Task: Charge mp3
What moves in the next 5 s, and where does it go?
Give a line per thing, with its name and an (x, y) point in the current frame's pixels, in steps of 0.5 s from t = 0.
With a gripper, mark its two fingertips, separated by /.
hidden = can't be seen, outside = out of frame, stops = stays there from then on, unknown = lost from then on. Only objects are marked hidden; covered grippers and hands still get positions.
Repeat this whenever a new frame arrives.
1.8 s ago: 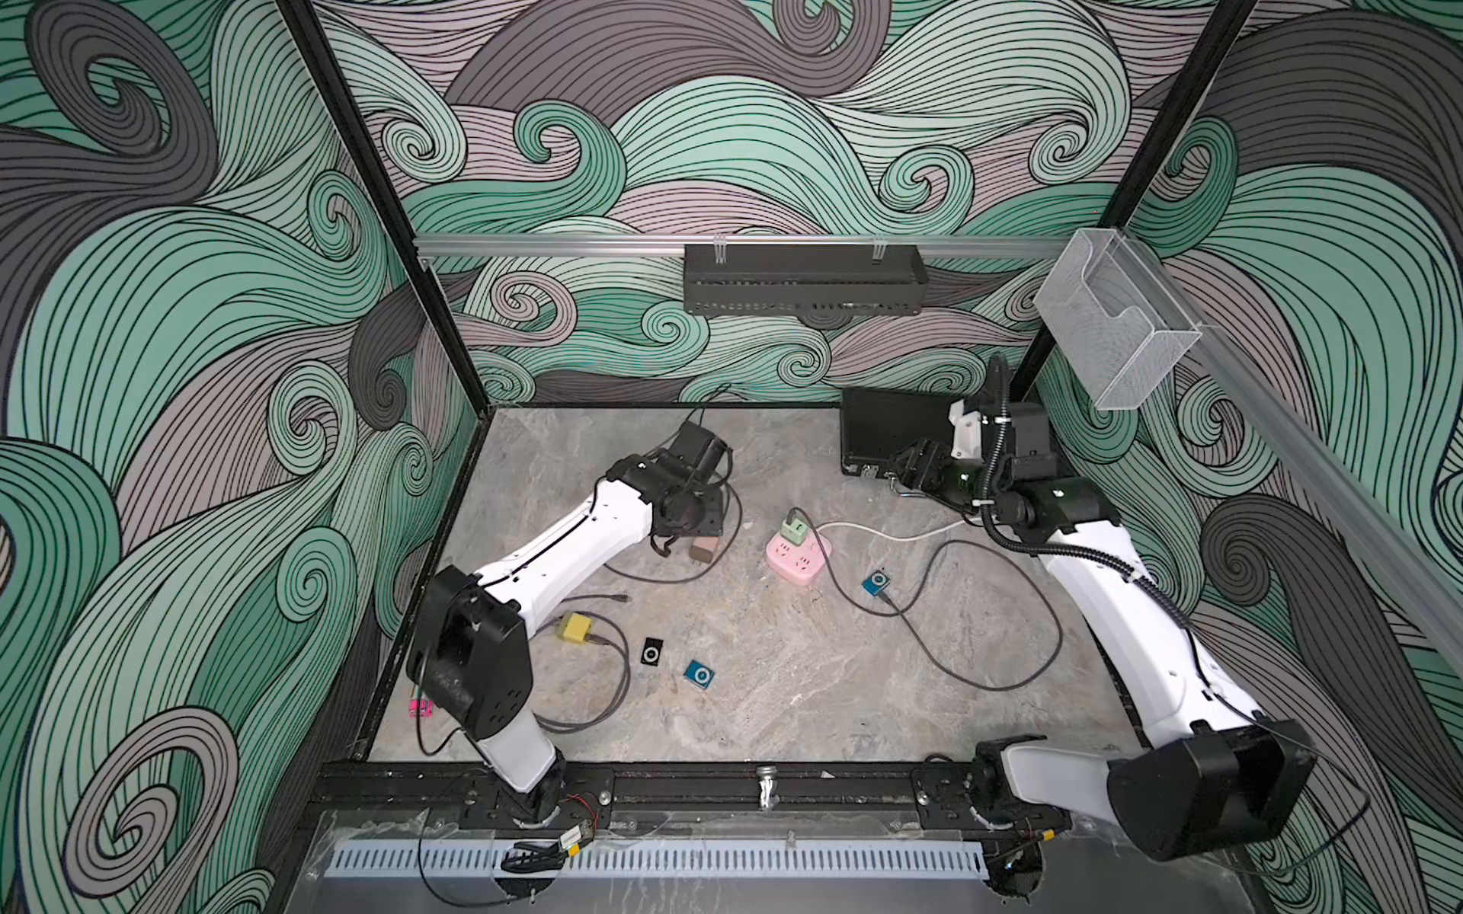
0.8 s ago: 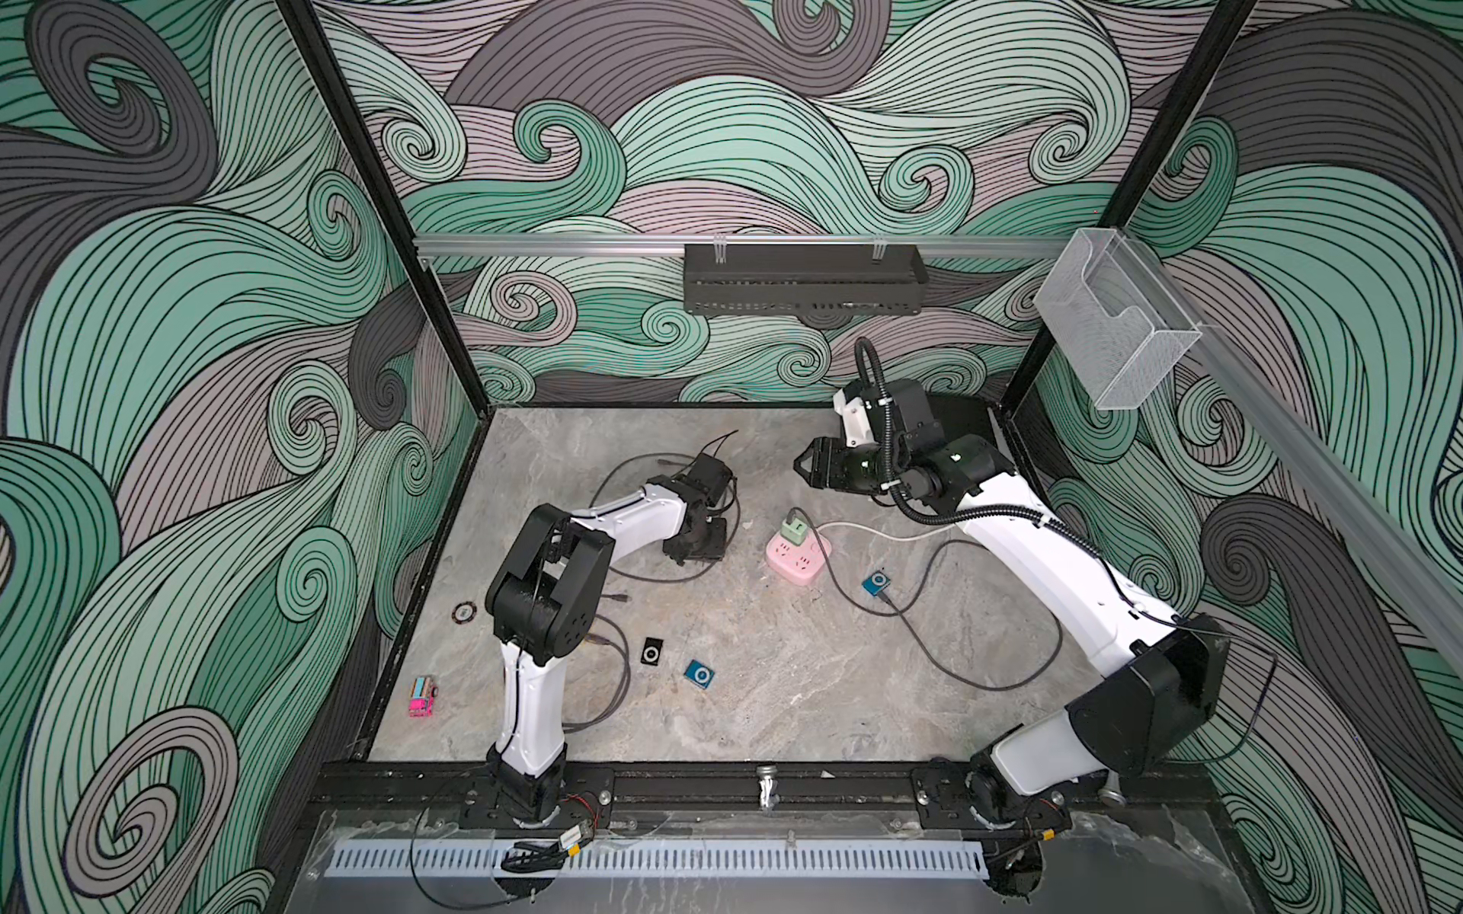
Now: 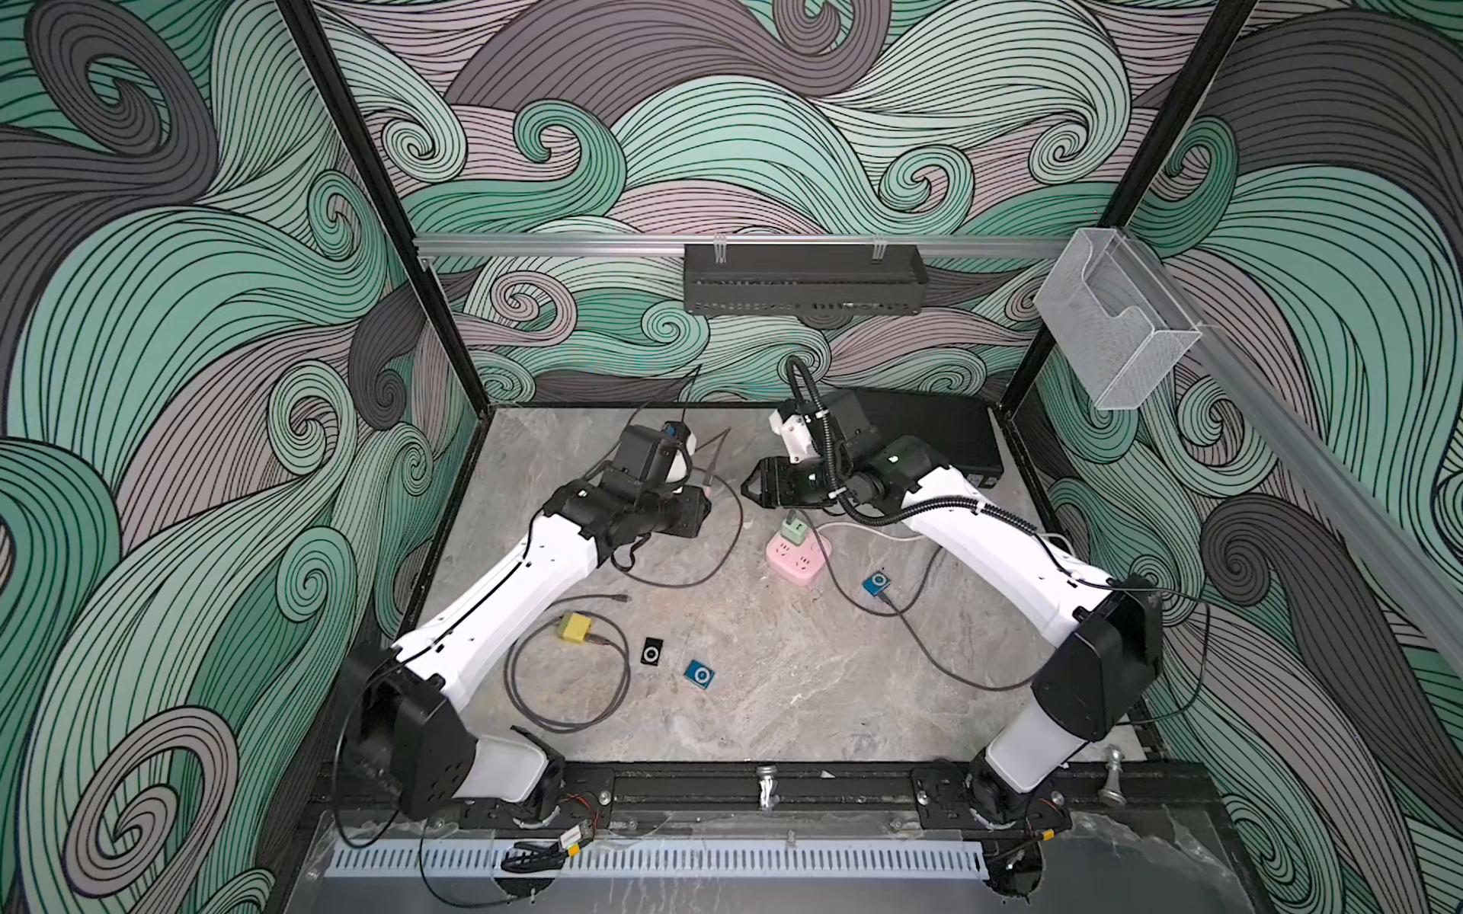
pinkish-brown USB charger: hidden (697, 516) (699, 519) hidden hidden (727, 537) hidden hidden hidden hidden hidden
robot's left gripper: (686, 506)/(706, 509) (685, 534)/(704, 538) (691, 527)/(710, 532) (693, 532)/(711, 539) (678, 523)/(707, 532) (657, 520)/(686, 524) (657, 511)/(685, 511) (664, 501)/(690, 500) stops
robot's right gripper: (743, 490)/(770, 491) (704, 497)/(728, 497) (700, 507)/(723, 507) (698, 521)/(708, 521) (710, 526)/(720, 523) (743, 546)/(753, 537) (757, 537)/(767, 529) (765, 534)/(776, 527) (771, 534)/(782, 527) stops

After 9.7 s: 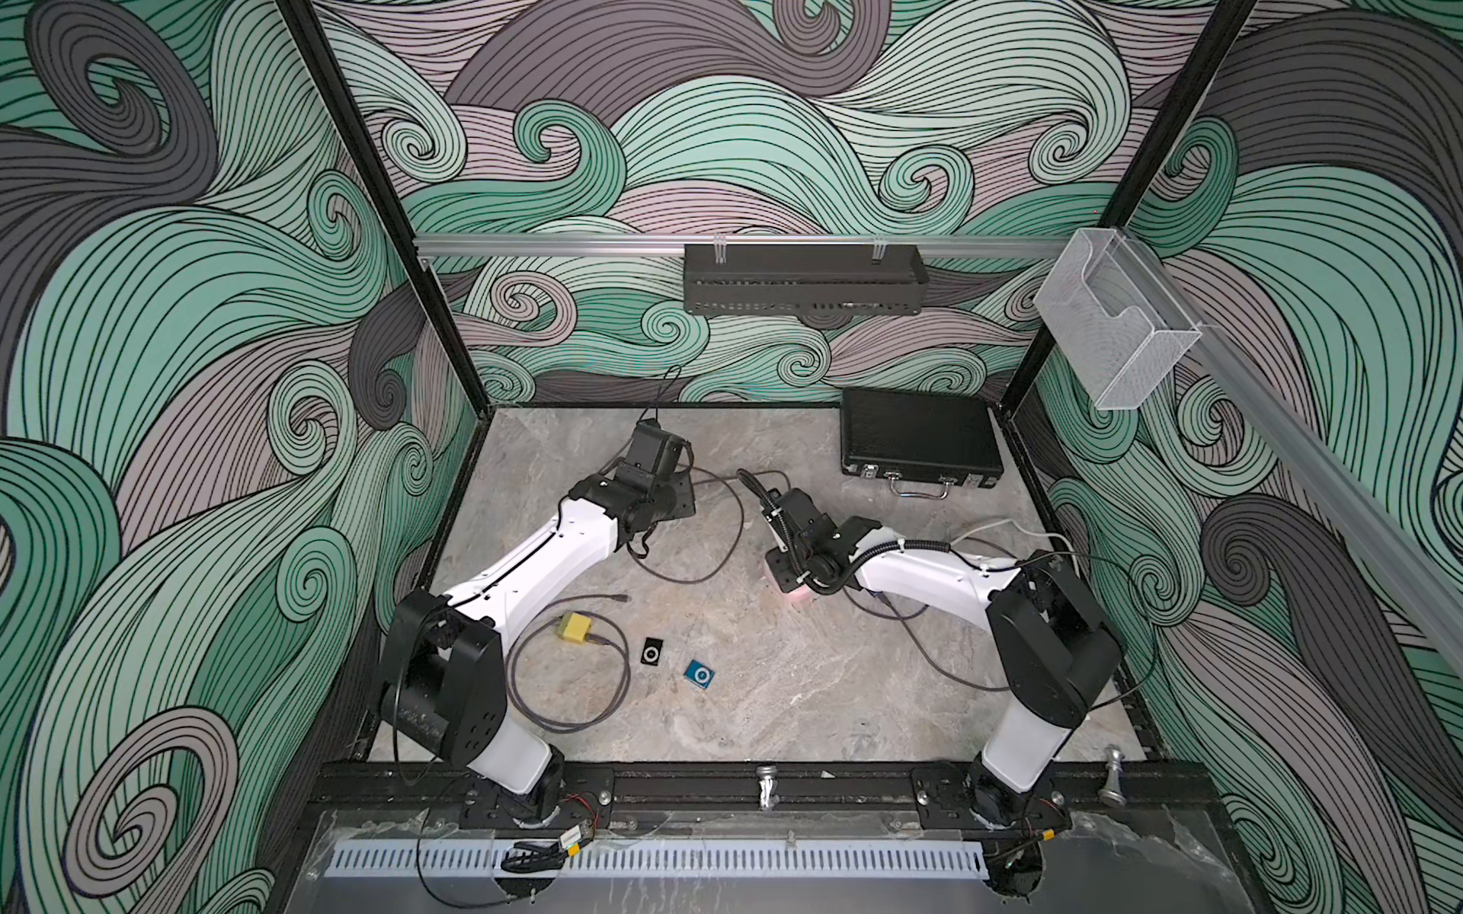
robot's left gripper: (663, 496)/(687, 493) (679, 507)/(699, 504) (679, 473)/(696, 470) (654, 461)/(675, 456) (656, 471)/(676, 464) (658, 468)/(675, 460) (657, 461)/(668, 454) (655, 472)/(656, 472) (642, 470)/(642, 470) (632, 452)/(632, 452) (623, 432)/(624, 431)
robot's right gripper: (777, 566)/(797, 555) (779, 546)/(801, 537) (786, 546)/(800, 542) (729, 507)/(743, 504) (734, 486)/(747, 485) (735, 490)/(747, 490) (738, 491)/(750, 490) (742, 488)/(755, 488) (721, 478)/(736, 478) (680, 477)/(696, 475) (656, 492)/(673, 482)

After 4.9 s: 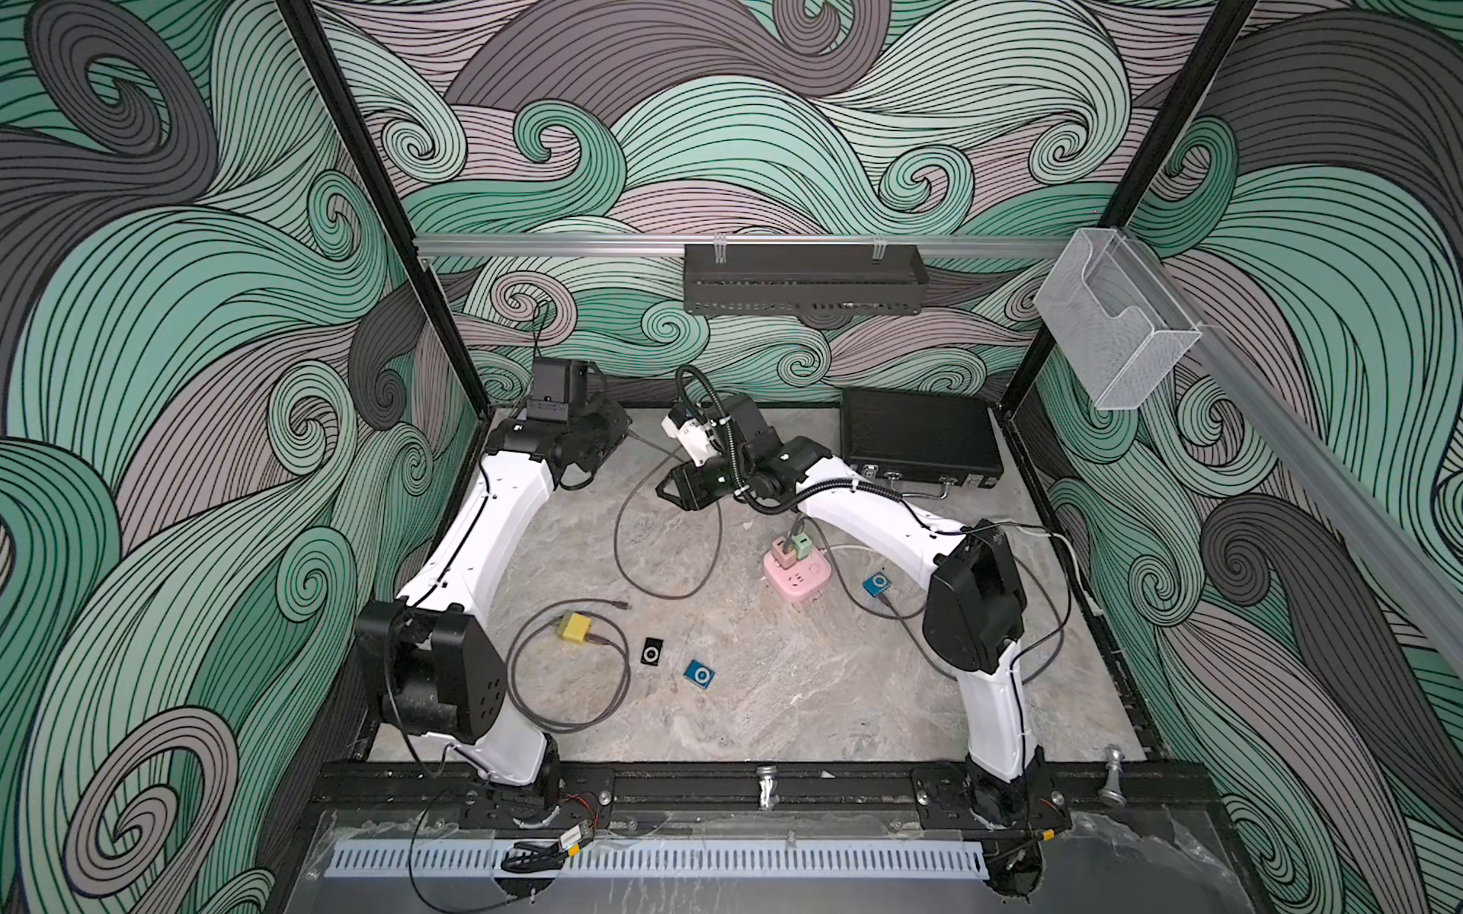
grey charging cable: (679, 514) (678, 519) (674, 522) (672, 522) (670, 517) (670, 518) (671, 518) (672, 516) (689, 515) (713, 511) (736, 514)
robot's left gripper: (624, 428)/(624, 427) (615, 438)/(616, 436) (616, 426)/(617, 425) (607, 420)/(608, 418) (613, 433)/(614, 431) (622, 436)/(624, 435) (623, 449)/(625, 448) (632, 455)/(633, 453) (651, 465)/(653, 464) (608, 479)/(625, 470) (639, 483)/(655, 480)
robot's right gripper: (658, 491)/(676, 481) (668, 500)/(679, 491) (685, 469)/(706, 451) (652, 484)/(670, 464) (665, 513)/(685, 493) (627, 496)/(640, 491) (650, 459)/(653, 457) (654, 446)/(654, 451) (660, 441)/(660, 443) (681, 450)/(681, 450) (682, 459)/(683, 459)

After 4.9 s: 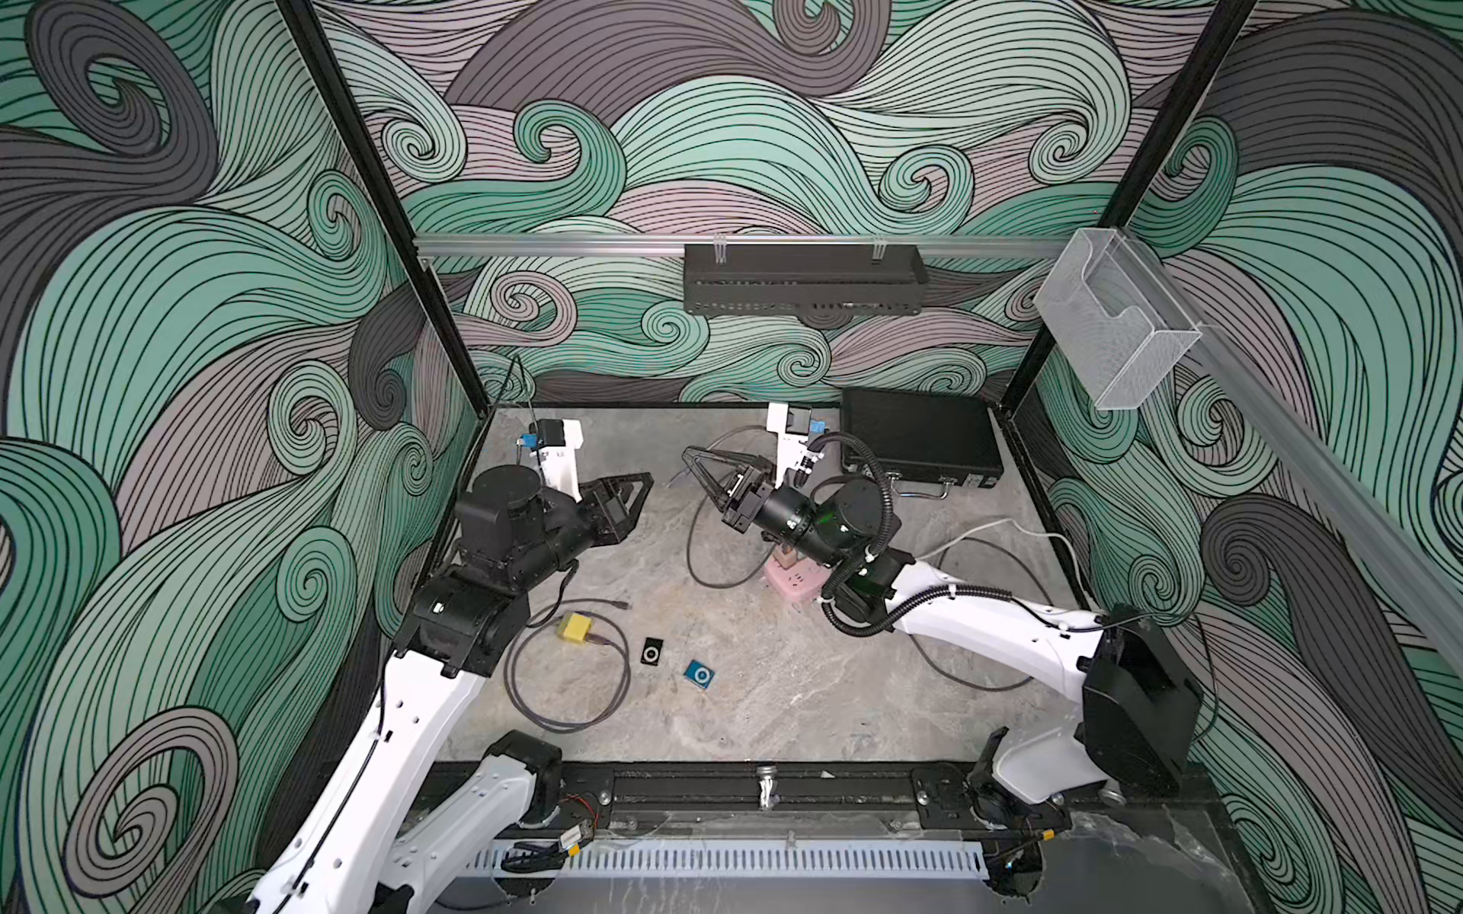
robot's left gripper: (633, 483)/(650, 479) (642, 483)/(656, 482) (640, 483)/(654, 482) (647, 473)/(662, 475) (673, 489)/(690, 501) (665, 475)/(675, 482) (664, 473)/(669, 476) (663, 486)/(677, 494) (670, 493)/(684, 502) (677, 492)/(688, 499) (676, 486)/(679, 488)

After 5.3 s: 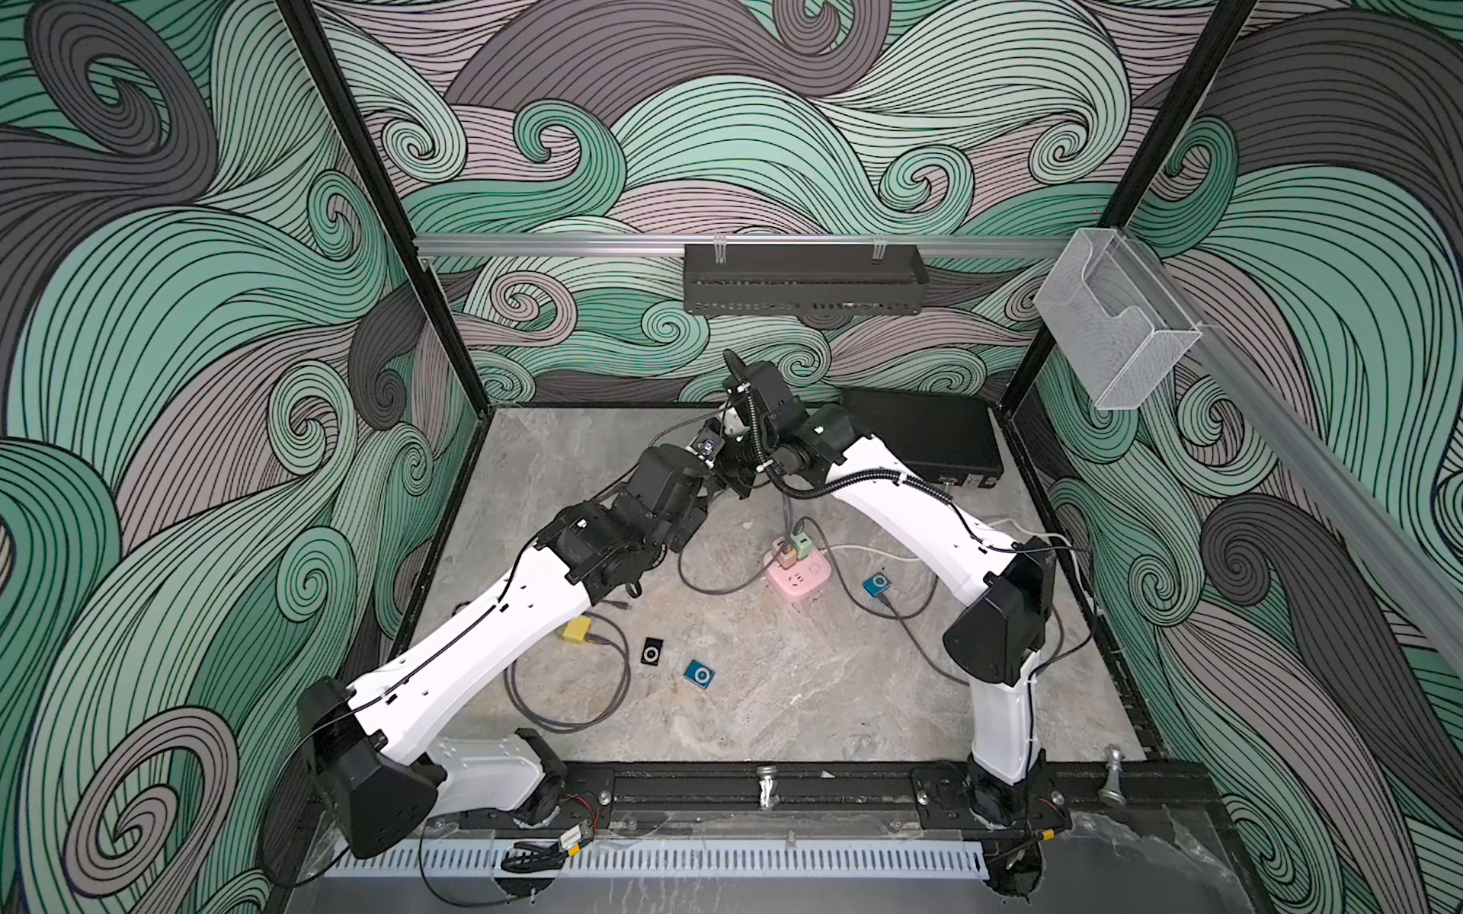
robot's left gripper: (670, 486)/(670, 486) (671, 487)/(681, 493) (668, 488)/(685, 500) (670, 505)/(687, 518) (665, 499)/(683, 511) (654, 496)/(675, 508) (659, 509)/(678, 523) (660, 505)/(664, 508) (662, 506)/(665, 508) (642, 495)/(645, 496) (639, 488)/(642, 488)
robot's right gripper: (679, 472)/(680, 473) (679, 482)/(680, 483) (680, 487)/(681, 488) (683, 485)/(684, 486) (683, 487)/(684, 488) (670, 480)/(671, 480) (666, 479)/(667, 480) (662, 484)/(663, 485) (659, 484)/(666, 491) (684, 478)/(708, 501) (721, 486)/(734, 492)

